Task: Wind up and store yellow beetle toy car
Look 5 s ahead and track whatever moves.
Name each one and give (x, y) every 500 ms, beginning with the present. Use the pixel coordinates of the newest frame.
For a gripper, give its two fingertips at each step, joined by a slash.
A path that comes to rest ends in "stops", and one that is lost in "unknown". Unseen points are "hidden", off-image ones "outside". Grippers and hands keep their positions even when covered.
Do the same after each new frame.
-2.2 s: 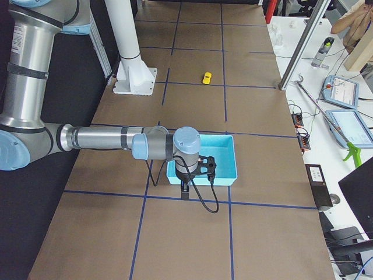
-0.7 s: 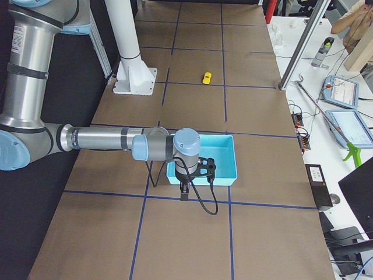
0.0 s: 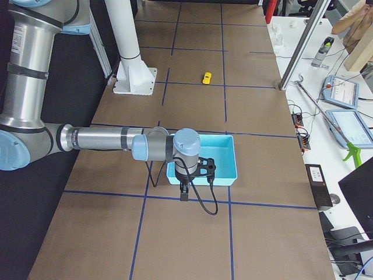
robot's left gripper: outside outside outside/(215, 0) (224, 10)/(215, 15) (220, 25)/(209, 28) (212, 42)/(200, 41) (217, 52)/(204, 50) (218, 62)/(206, 61) (213, 69)/(200, 67) (213, 73)/(201, 71) (212, 75)/(200, 73)

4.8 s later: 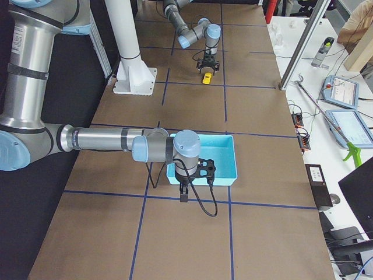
yellow beetle toy car: (207, 78) (207, 78) (207, 78) (207, 78) (208, 78) (210, 77) (211, 76) (212, 75) (211, 74) stops
robot's left gripper: (212, 74)/(200, 72) (212, 76)/(200, 74) (213, 76)/(201, 74) (212, 76)/(202, 75) (211, 76)/(205, 75) (213, 75)/(207, 75) (214, 75)/(208, 75) (214, 74)/(208, 74) (214, 73)/(208, 72) (213, 72)/(207, 72) (213, 70)/(207, 69)

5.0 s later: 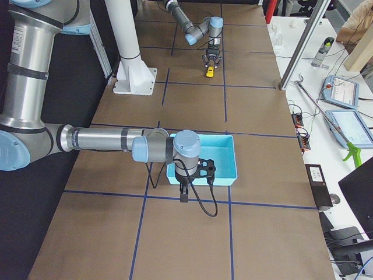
yellow beetle toy car: (210, 71) (209, 74) (207, 76) (204, 89) (199, 124) (198, 134) stops
robot's left gripper: (213, 70)/(207, 69) (211, 65)/(205, 64) (211, 61)/(202, 60) (213, 60)/(202, 58) (216, 53)/(204, 52) (219, 38)/(208, 38) (223, 20)/(213, 22) (225, 6)/(218, 10) outside/(218, 3) outside outside
robot's right gripper: (185, 179)/(184, 199) (185, 179)/(184, 199) (185, 179)/(184, 199) (185, 179)/(184, 198) (185, 179)/(184, 199) (185, 178)/(185, 198) (189, 171)/(188, 191) (202, 154)/(207, 172) (211, 136)/(220, 152) (214, 125)/(225, 138) (203, 107)/(214, 118)

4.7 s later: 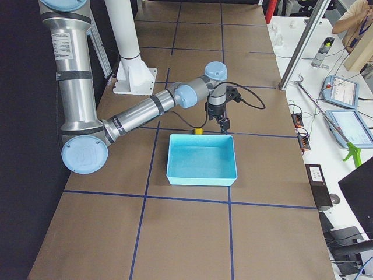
robot's right gripper: (211, 120)/(222, 131) (198, 101)/(209, 112) (185, 98)/(195, 110) (182, 109)/(198, 115) (182, 119)/(198, 121) (187, 125)/(203, 125) (192, 129)/(207, 129) (192, 133)/(208, 132) (193, 134)/(209, 134) (195, 135)/(207, 134) (201, 129)/(208, 129)

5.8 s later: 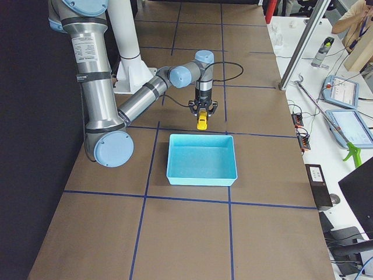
yellow beetle toy car: (202, 120) (198, 137) (193, 155) (192, 163) (193, 166) (194, 168) (194, 168) (194, 168) hidden hidden hidden
robot's right gripper: (198, 120)/(207, 120) (189, 140)/(198, 139) (188, 155)/(196, 155) (188, 163)/(196, 163) (185, 163)/(200, 162) (188, 160)/(206, 161) (193, 162)/(208, 171) (191, 168)/(198, 186) (190, 171)/(192, 191) (190, 172)/(191, 192) (189, 174)/(190, 195)

